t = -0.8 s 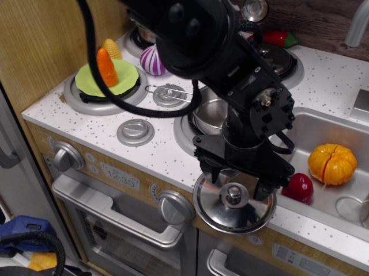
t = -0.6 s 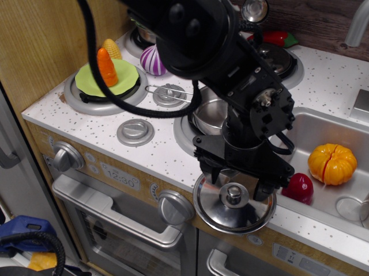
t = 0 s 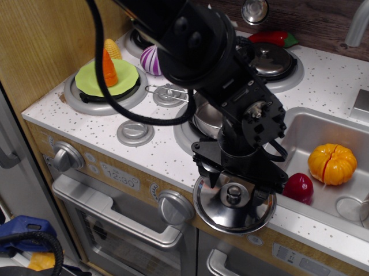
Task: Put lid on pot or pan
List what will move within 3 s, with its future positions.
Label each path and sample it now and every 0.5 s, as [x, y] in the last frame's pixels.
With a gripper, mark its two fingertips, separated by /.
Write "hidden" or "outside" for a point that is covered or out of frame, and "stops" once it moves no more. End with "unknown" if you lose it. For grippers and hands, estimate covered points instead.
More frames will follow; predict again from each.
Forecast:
round steel lid: [235, 201] [234, 197] [231, 177] [229, 157] [236, 116] [228, 108] [221, 103]
black robot gripper: [211, 187]/[257, 205] [216, 191]/[249, 204] [218, 172]/[244, 183] [219, 153]/[239, 161] [226, 112]/[243, 118] [221, 104]/[235, 110] [212, 92]/[232, 103]

